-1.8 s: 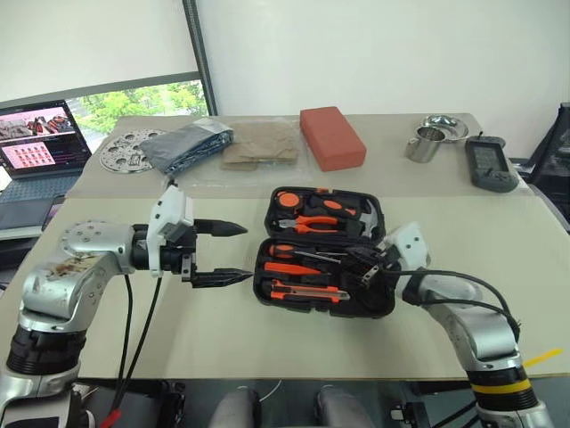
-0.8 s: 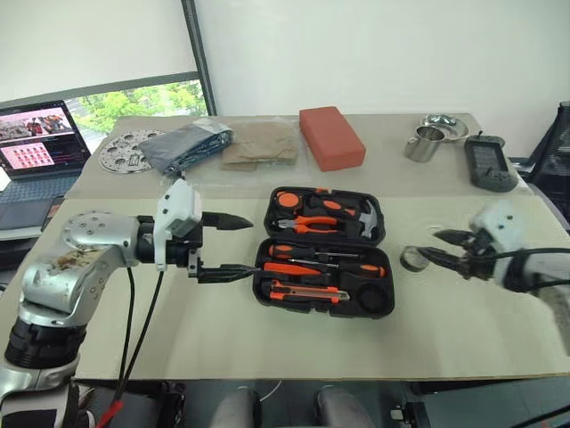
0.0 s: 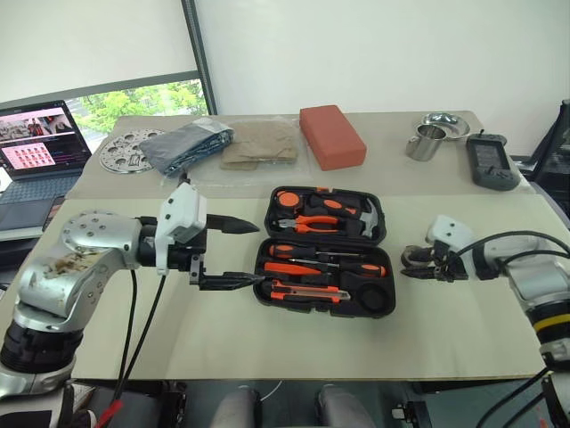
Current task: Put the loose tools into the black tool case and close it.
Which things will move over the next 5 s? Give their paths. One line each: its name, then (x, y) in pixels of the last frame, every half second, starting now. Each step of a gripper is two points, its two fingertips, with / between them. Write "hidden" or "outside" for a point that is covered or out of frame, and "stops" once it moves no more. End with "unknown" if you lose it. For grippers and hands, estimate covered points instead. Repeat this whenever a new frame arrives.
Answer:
black tool case: (325, 252) (323, 252) (323, 252) (324, 252) (324, 252) (323, 252) (322, 252) (322, 254) (321, 255) (317, 240) (314, 228)
roll of black tape: (414, 259) (414, 251) (377, 293) (373, 296) (373, 297) (373, 298) (372, 298) (374, 299) (374, 300) (367, 290) (361, 281)
black and orange screwdriver: (342, 267) (342, 267) (342, 267) (342, 267) (342, 267) (342, 267) (341, 267) (339, 269) (338, 270) (333, 261) (328, 254)
left gripper: (260, 229)/(265, 278) (259, 232)/(265, 282) (275, 235)/(273, 287) (277, 235)/(274, 287) (240, 212)/(255, 242) (262, 203)/(258, 206) (266, 201)/(264, 204) (266, 206)/(265, 210) (258, 218)/(256, 222) (255, 208)/(254, 212) (252, 199)/(251, 204)
right gripper: (407, 256)/(400, 271) (411, 255)/(405, 261) (374, 297)/(368, 309) (367, 292)/(367, 322) (390, 221)/(374, 246) (380, 214)/(379, 219) (379, 223)/(377, 227) (373, 222)/(372, 226) (371, 222)/(370, 226) (374, 213)/(372, 218) (378, 207)/(375, 213)

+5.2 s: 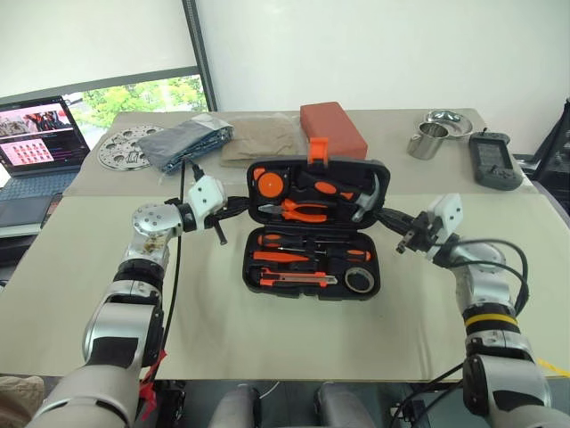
black tool case: (314, 229) (308, 248) (305, 256) (302, 251) (305, 228) (310, 226) (313, 226) stops
left gripper: (251, 201)/(249, 206) (232, 207)/(237, 222) (216, 200)/(229, 234) (264, 185)/(274, 216) (283, 218)/(287, 249) (288, 213)/(296, 242) (290, 210)/(299, 238) stops
right gripper: (379, 210)/(376, 216) (394, 235)/(382, 248) (403, 264)/(391, 283) (357, 297)/(353, 303) (354, 247)/(348, 253) (343, 253)/(326, 264) (327, 257)/(311, 260) (324, 256)/(311, 259) (326, 256)/(316, 259) stops

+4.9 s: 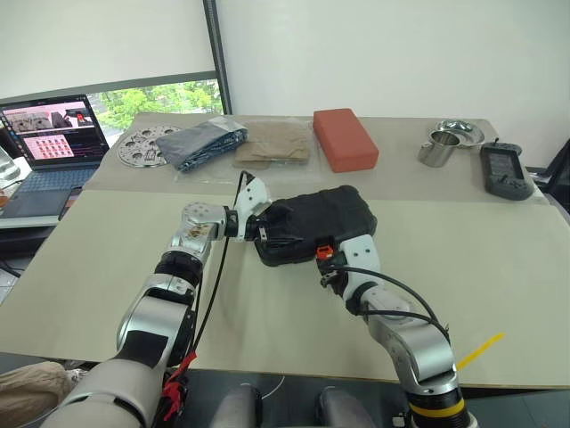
right gripper: (326, 255)/(317, 258) (331, 249)/(319, 251) (336, 249)/(322, 251) stops

